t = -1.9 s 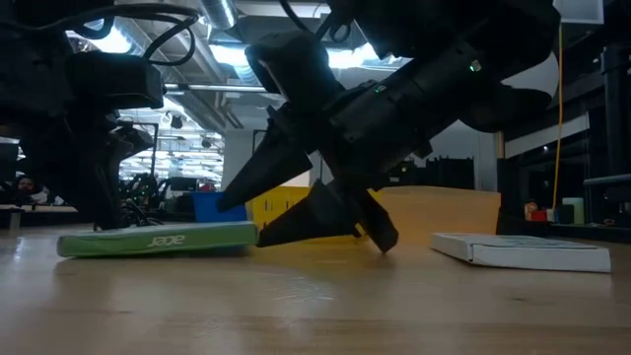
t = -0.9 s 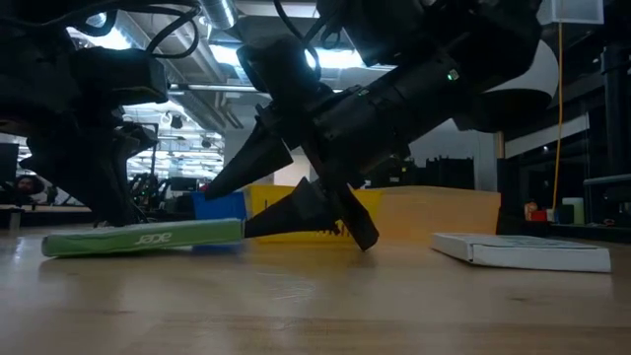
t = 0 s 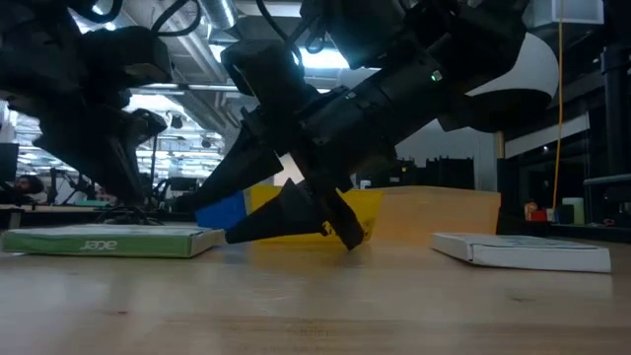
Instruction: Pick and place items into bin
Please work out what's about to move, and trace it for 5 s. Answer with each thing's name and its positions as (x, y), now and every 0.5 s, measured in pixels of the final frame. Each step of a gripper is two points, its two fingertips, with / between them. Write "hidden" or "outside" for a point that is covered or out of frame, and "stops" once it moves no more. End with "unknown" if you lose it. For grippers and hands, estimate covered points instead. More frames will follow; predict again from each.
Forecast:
green and white Acer box: (114, 240) (114, 240) (114, 240) (114, 237) (118, 237) (127, 235) (132, 234) (129, 225) (126, 214) (154, 183) (228, 119)
robot's left gripper: (135, 199)/(135, 199) (98, 209)/(98, 209) (90, 213)/(90, 213) (89, 225)/(89, 225) (91, 225)/(90, 226) (95, 229)/(95, 229) (100, 233)/(100, 233) (105, 231)/(104, 231) (105, 221)/(105, 221) (105, 121)/(104, 121) (105, 31)/(105, 31)
robot's right gripper: (196, 212)/(226, 242) (195, 210)/(224, 241) (193, 207)/(224, 240) (194, 207)/(225, 240) (194, 205)/(227, 241) (202, 214)/(236, 249) (207, 227)/(241, 261) (166, 222)/(202, 254) (174, 229)/(185, 238) (174, 180)/(177, 183) (259, 82)/(261, 84)

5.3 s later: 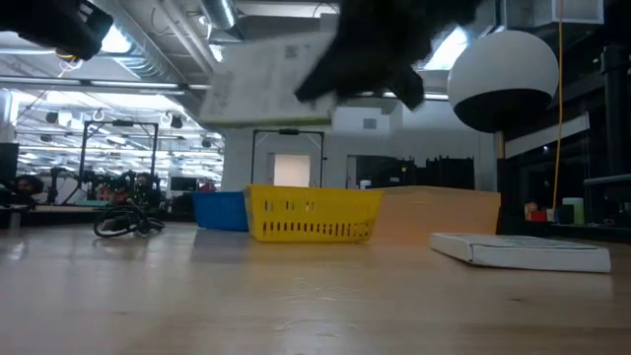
green and white Acer box: (273, 81) (324, 107) (366, 133) (383, 157) (385, 172) hidden hidden hidden hidden hidden hidden
robot's left gripper: (97, 46)/(96, 46) (151, 62)/(151, 62) (207, 92)/(207, 92) (220, 91)/(219, 91) (227, 83)/(227, 82) (228, 81)/(228, 81) (228, 81)/(228, 81) (227, 83)/(227, 83) (222, 96)/(222, 96) (192, 135)/(192, 135) (173, 126)/(173, 126)
robot's right gripper: (302, 99)/(303, 101) (361, 129)/(362, 130) (383, 153)/(384, 153) (401, 169)/(402, 170) (395, 192)/(396, 192) (391, 189)/(395, 191) (392, 184)/(400, 186) (372, 127)/(377, 133) (370, 98)/(370, 99) (377, 99)/(377, 99) (377, 102)/(377, 103)

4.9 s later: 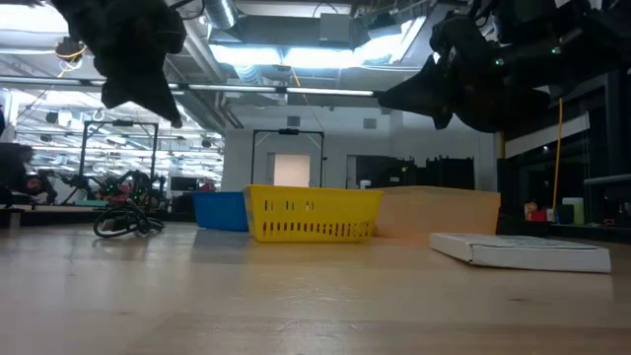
coiled black cable: (128, 221) (128, 221) (128, 221) (128, 221) (127, 222) (122, 221) (116, 191) (129, 154) (153, 125) (183, 108) (224, 110)
robot's left gripper: (176, 120)/(176, 120) (140, 149)/(145, 147) (134, 166)/(150, 162) (126, 209)/(146, 211) (123, 234)/(143, 238) (128, 236)/(131, 237) (125, 207)/(126, 206) (170, 133)/(169, 130) (188, 104)/(185, 101) (197, 104)/(194, 101) (246, 106)/(244, 103)
robot's right gripper: (377, 101)/(377, 102) (377, 104)/(377, 104) (378, 105)/(378, 106) (378, 106)/(378, 106) (378, 107)/(378, 108) (378, 108)/(378, 108) (379, 111)/(379, 112) stops

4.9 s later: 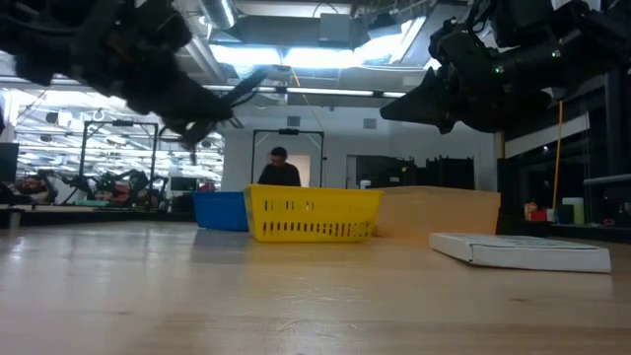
coiled black cable: (214, 110) (262, 106) (266, 116) (286, 151) (297, 171) (304, 193) (311, 218) stops
robot's left gripper: (231, 112)/(229, 110) (279, 109)/(278, 105) (277, 121)/(277, 117) (288, 152)/(289, 149) (306, 179)/(308, 177) (305, 181)/(309, 175) (308, 172)/(312, 165) (282, 126)/(281, 123) (237, 106)/(236, 105) (228, 98)/(228, 98) (236, 89)/(236, 89)
robot's right gripper: (380, 114)/(380, 115) (380, 115)/(380, 115) (380, 115)/(380, 115) (380, 113)/(380, 114) (379, 112)/(379, 113) (379, 112)/(379, 113) (379, 112)/(379, 113) (379, 112)/(379, 113) (388, 119)/(388, 119) (437, 117)/(437, 118) (568, 79)/(568, 79)

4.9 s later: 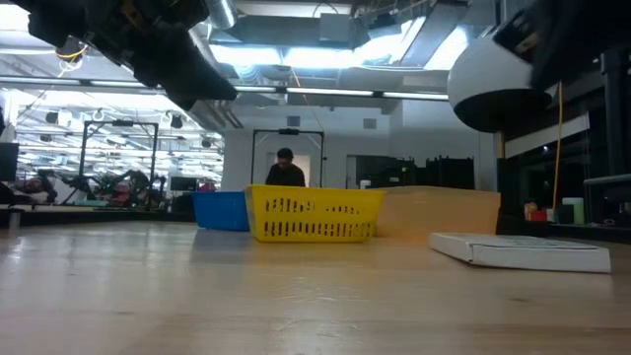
green and white plug adapter: hidden hidden hidden hidden hidden hidden hidden hidden hidden (619, 65) (528, 49)
robot's left gripper: (235, 95)/(235, 95) (241, 85)/(241, 85) (246, 96)/(246, 96) (248, 92)/(248, 91) (249, 90)/(249, 90) (245, 87)/(245, 87) (243, 82)/(243, 82) stops
robot's right gripper: (535, 89)/(534, 89) outside outside outside outside outside outside outside outside outside (540, 53)/(512, 73)

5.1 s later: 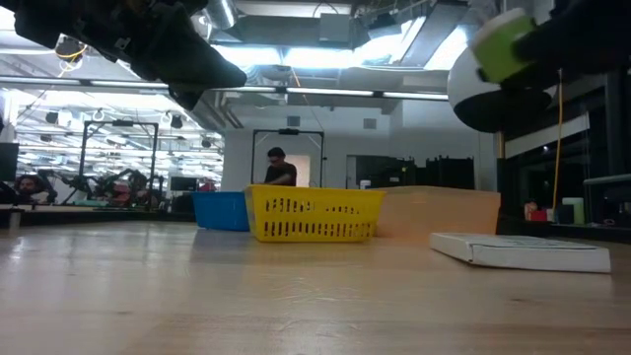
green and white plug adapter: (505, 45) (460, 49) (434, 63) (408, 76) (358, 66) (323, 58) (318, 60) (314, 61) (314, 63) (309, 67) (293, 68)
robot's left gripper: (244, 80)/(244, 80) (245, 81)/(244, 80) (252, 90)/(250, 85) (254, 92)/(256, 80) (269, 87)/(272, 73) (301, 74)/(303, 57) (308, 62)/(309, 42) (321, 61)/(322, 43) (321, 64)/(322, 52) (319, 64)/(319, 54) (291, 68)/(291, 60)
robot's right gripper: (513, 53)/(489, 70) (458, 56)/(444, 69) (424, 65)/(415, 77) (407, 79)/(402, 88) (346, 75)/(342, 83) (307, 63)/(303, 72) (306, 66)/(302, 74) (306, 65)/(302, 73) (305, 66)/(302, 74) (307, 63)/(301, 77) (309, 53)/(303, 73)

